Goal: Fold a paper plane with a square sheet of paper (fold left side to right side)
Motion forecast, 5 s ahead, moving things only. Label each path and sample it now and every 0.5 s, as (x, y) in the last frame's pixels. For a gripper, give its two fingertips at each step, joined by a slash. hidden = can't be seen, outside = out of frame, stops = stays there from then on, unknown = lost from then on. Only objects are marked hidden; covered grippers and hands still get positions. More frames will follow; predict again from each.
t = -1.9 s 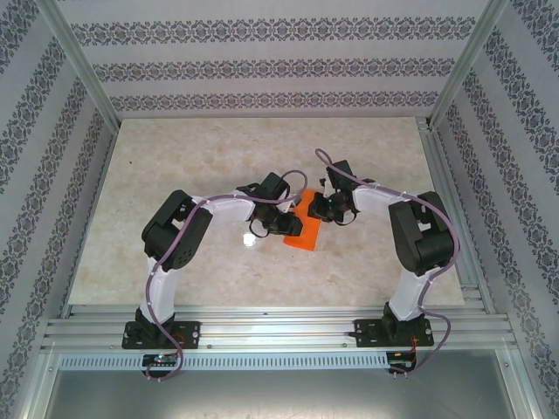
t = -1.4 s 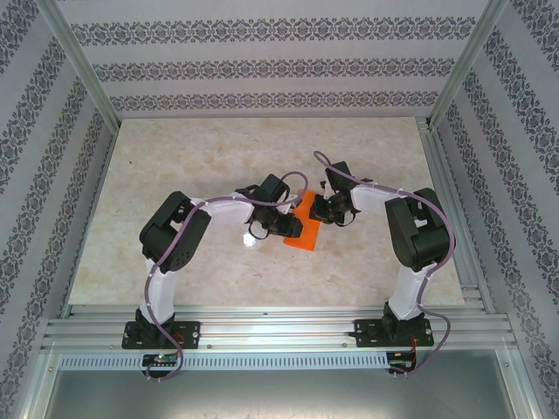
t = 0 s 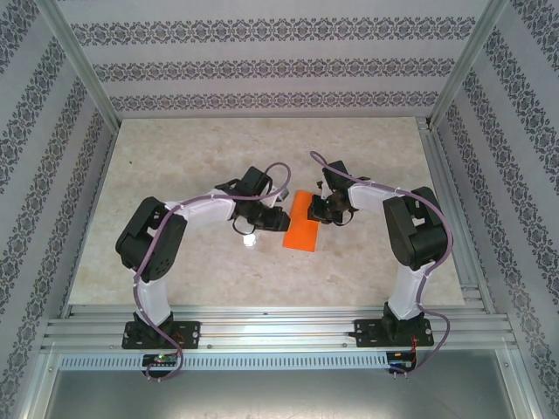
robot's left gripper: (285, 230)/(289, 230) (296, 230)/(300, 230) (296, 231)/(299, 231) (296, 231)/(299, 231) (297, 224)/(302, 224) (294, 212)/(298, 212) (297, 199)/(302, 198) (285, 190)/(287, 190) (307, 205)/(309, 204) (307, 197)/(309, 197) (305, 193)/(308, 193)
robot's right gripper: (310, 219)/(312, 220) (310, 219)/(312, 220) (312, 218)/(313, 218) (306, 247)/(306, 247) stops

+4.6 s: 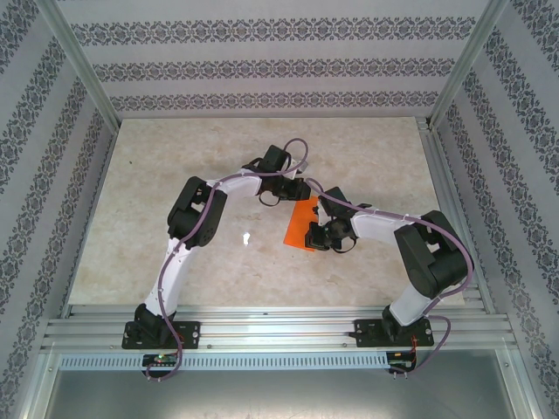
robot's left gripper: (307, 197)/(309, 196) (304, 191)/(307, 191) (294, 179)/(298, 179) (262, 173)/(272, 173) (267, 214)/(279, 217) (289, 227)/(298, 230) (294, 227)/(301, 229) (293, 231)/(299, 233) stops
robot's right gripper: (308, 247)/(308, 247) (309, 245)/(309, 245) (309, 246)/(311, 246) (316, 225)/(325, 227) (319, 216)/(332, 221) (315, 205)/(328, 211) (310, 208)/(321, 212) (307, 209)/(319, 213) (308, 199)/(325, 204) (306, 198)/(324, 202) (303, 196)/(319, 200)

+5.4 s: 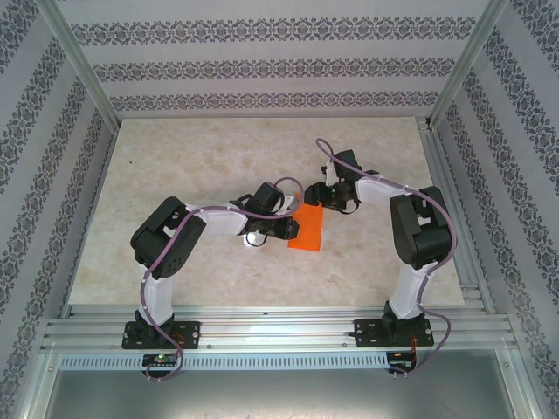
robot's left gripper: (292, 232)/(297, 233) (292, 232)/(297, 233) (287, 231)/(297, 234) (308, 237)/(318, 248) (307, 240)/(313, 246) (312, 243)/(312, 243) (307, 234)/(307, 234) (301, 229)/(301, 229) (298, 230)/(298, 230) (296, 225)/(296, 225) (297, 224)/(297, 224)
robot's right gripper: (305, 201)/(319, 204) (308, 212)/(319, 216) (313, 217)/(314, 217) (313, 215)/(313, 215) (313, 217)/(314, 217) (312, 218)/(316, 220) (329, 212)/(334, 215) (320, 242)/(320, 242) (314, 249)/(314, 249) stops

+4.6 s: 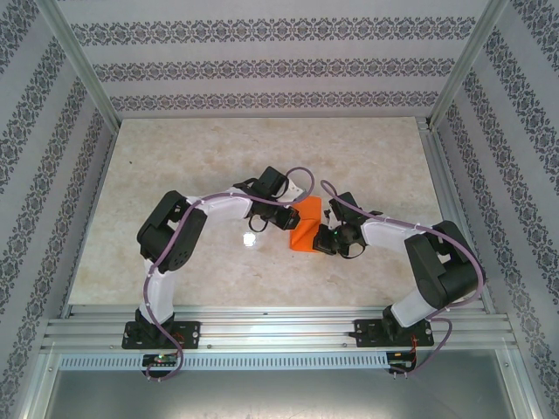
robot's right gripper: (314, 249)/(314, 249) (314, 249)/(314, 249) (314, 249)/(314, 249) (314, 249)/(314, 249) (314, 249)/(314, 249) (314, 249)/(314, 249) (314, 249)/(314, 249) (314, 249)/(314, 249) (318, 233)/(321, 234) (302, 223)/(302, 224) (303, 225)/(304, 225)

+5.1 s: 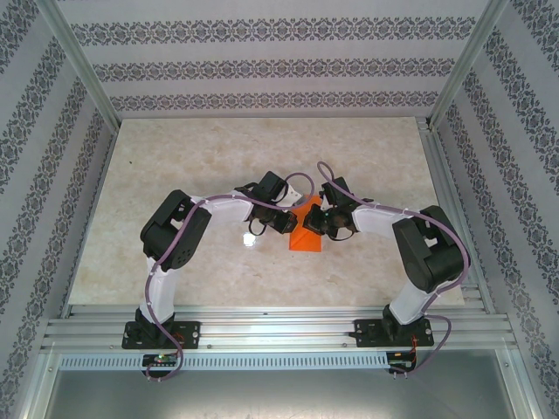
robot's left gripper: (294, 227)/(294, 227) (294, 228)/(294, 228) (294, 226)/(294, 226) (294, 225)/(294, 225) (287, 221)/(290, 223) (297, 224)/(299, 225) (301, 236)/(302, 236) (296, 239)/(297, 239) (294, 238)/(296, 239) (286, 220)/(295, 222) (290, 224)/(298, 224)

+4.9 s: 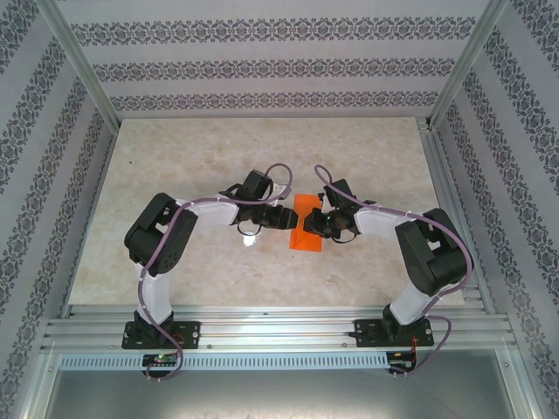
robot's left gripper: (288, 224)/(297, 224) (299, 218)/(299, 218) (298, 217)/(298, 217) (295, 220)/(295, 220) stops
robot's right gripper: (304, 229)/(308, 230) (305, 228)/(308, 230) (311, 238)/(313, 238) (311, 246)/(312, 246) (310, 246)/(311, 246) (310, 245)/(311, 246) (300, 227)/(301, 227) (296, 233)/(297, 233) stops

